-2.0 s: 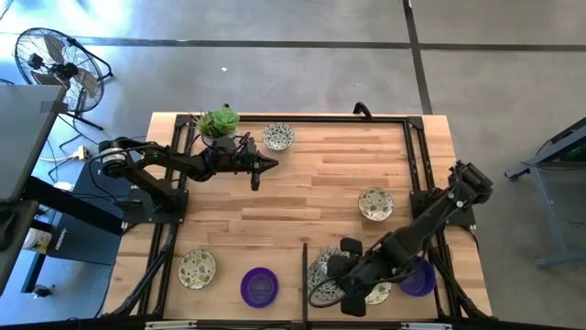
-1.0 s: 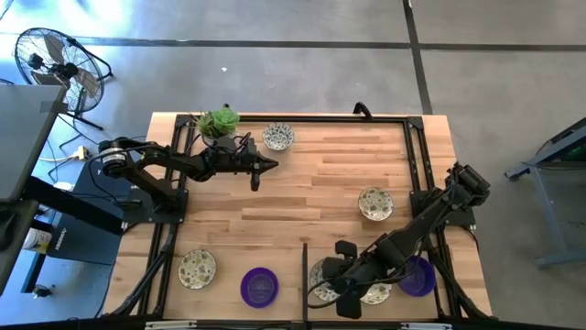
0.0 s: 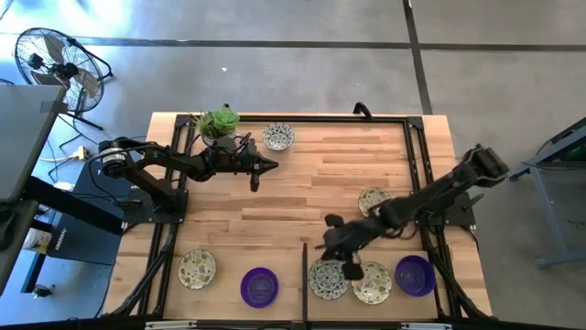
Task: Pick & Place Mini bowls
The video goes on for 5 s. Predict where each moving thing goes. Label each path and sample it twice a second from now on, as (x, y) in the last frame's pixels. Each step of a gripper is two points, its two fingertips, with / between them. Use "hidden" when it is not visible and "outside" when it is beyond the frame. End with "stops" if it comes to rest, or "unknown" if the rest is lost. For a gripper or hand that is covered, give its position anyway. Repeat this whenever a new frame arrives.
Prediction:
cream floral mini bowl: (375, 204) (375, 204) (375, 204) (375, 204) hidden (375, 204) (373, 208) (369, 215) (365, 222) stops
robot's left gripper: (278, 164)/(278, 165) (278, 164)/(278, 165) (272, 163)/(272, 164) (272, 172)/(272, 173) (267, 175)/(267, 176) stops
robot's right gripper: (322, 260)/(322, 260) (322, 207)/(322, 207) (324, 185)/(324, 185) (333, 183)/(333, 183) (360, 215)/(361, 207) (369, 221)/(372, 213) (364, 219)/(364, 218) (358, 234)/(358, 233) (355, 235)/(357, 224) (361, 211)/(364, 202) (360, 216)/(362, 209)

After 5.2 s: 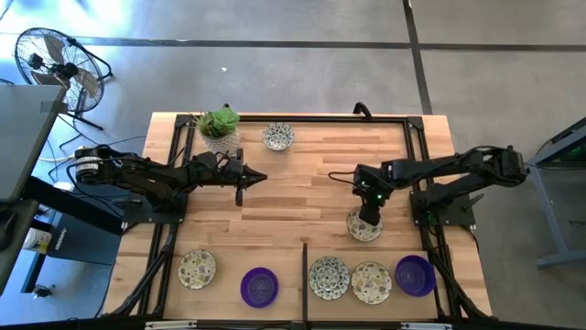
cream floral mini bowl: (364, 224) (363, 225) (370, 211) (375, 230) (373, 256) (373, 275) (373, 280) stops
robot's right gripper: (361, 216)/(362, 212) (363, 216)/(363, 215) (369, 201)/(369, 201) (372, 219)/(372, 218) (379, 246)/(379, 246) (376, 265)/(377, 264) (376, 269)/(376, 269) stops

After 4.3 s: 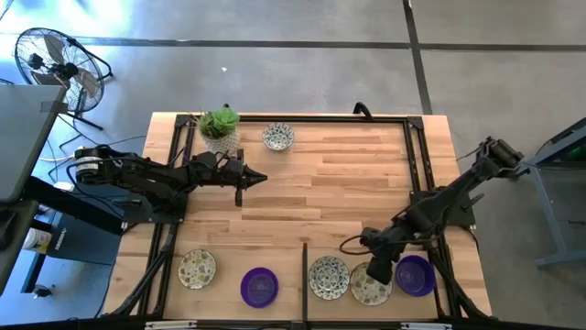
robot's left gripper: (267, 177)/(268, 178) (267, 177)/(267, 178) (267, 177)/(267, 178) (267, 177)/(267, 178) (267, 177)/(267, 178) (266, 179)/(266, 179) (261, 181)/(261, 181) (251, 197)/(251, 198) (228, 228)/(228, 234) (202, 241)/(201, 249) (203, 246)/(202, 254)
robot's right gripper: (373, 275)/(376, 268) (372, 271)/(375, 265) (374, 267)/(377, 261) (366, 249)/(367, 242) (328, 204)/(327, 203) (329, 178)/(329, 177) stops

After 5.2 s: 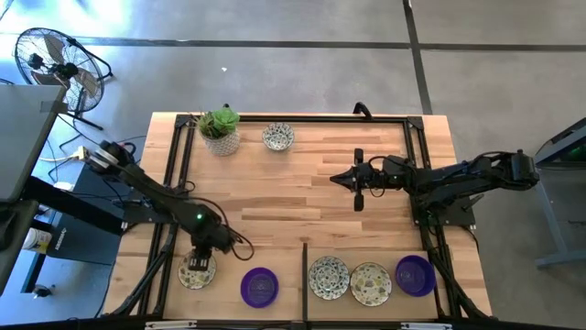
cream floral mini bowl: (197, 269) (221, 245) (250, 219) (282, 198) (300, 194) stops
robot's left gripper: (206, 249)/(204, 256) (211, 245)/(210, 246) (249, 207)/(249, 207) (278, 187)/(279, 188) (296, 184)/(296, 184) (297, 186)/(297, 187) (290, 186)/(292, 189) (291, 176)/(291, 177) (280, 168)/(280, 168) (270, 170)/(270, 170) (266, 170)/(266, 170)

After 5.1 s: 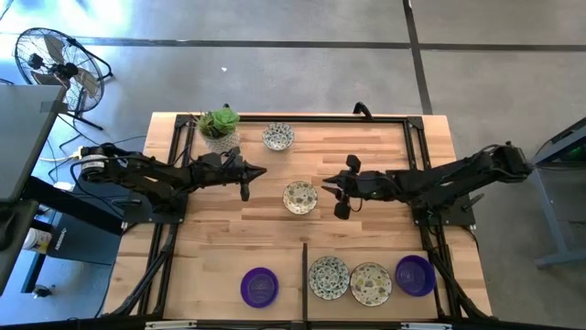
cream floral mini bowl: (299, 197) (299, 197) (299, 197) (299, 197) (299, 200) (305, 197) (323, 200) (349, 225) (367, 257) (374, 273) (375, 277)
robot's right gripper: (322, 186)/(323, 182) (318, 195)/(321, 184) (306, 186)/(313, 179) (306, 189)/(310, 185) (307, 191)/(307, 191) (308, 188)/(308, 188) (326, 184)/(326, 184) (354, 212)/(354, 211) (373, 247)/(374, 247) (379, 258)/(380, 258) (378, 262)/(379, 262)

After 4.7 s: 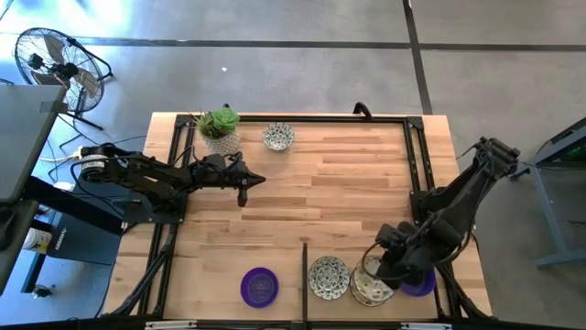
robot's left gripper: (265, 179)/(265, 179) (265, 179)/(265, 179) (265, 179)/(265, 179) (265, 180)/(265, 180) (265, 180)/(265, 180) (265, 180)/(265, 180) (265, 180)/(265, 180) (266, 179)/(266, 179) (272, 164)/(272, 165) (276, 150)/(279, 156) (278, 142)/(282, 153)
robot's right gripper: (380, 261)/(381, 260) (377, 264)/(378, 263) (375, 262)/(377, 259) (377, 265)/(378, 264) (377, 265)/(378, 261) (377, 263)/(377, 261) (352, 241)/(352, 241) (326, 218)/(326, 218) (332, 197)/(332, 197) (333, 200)/(333, 200) (333, 203)/(333, 203)

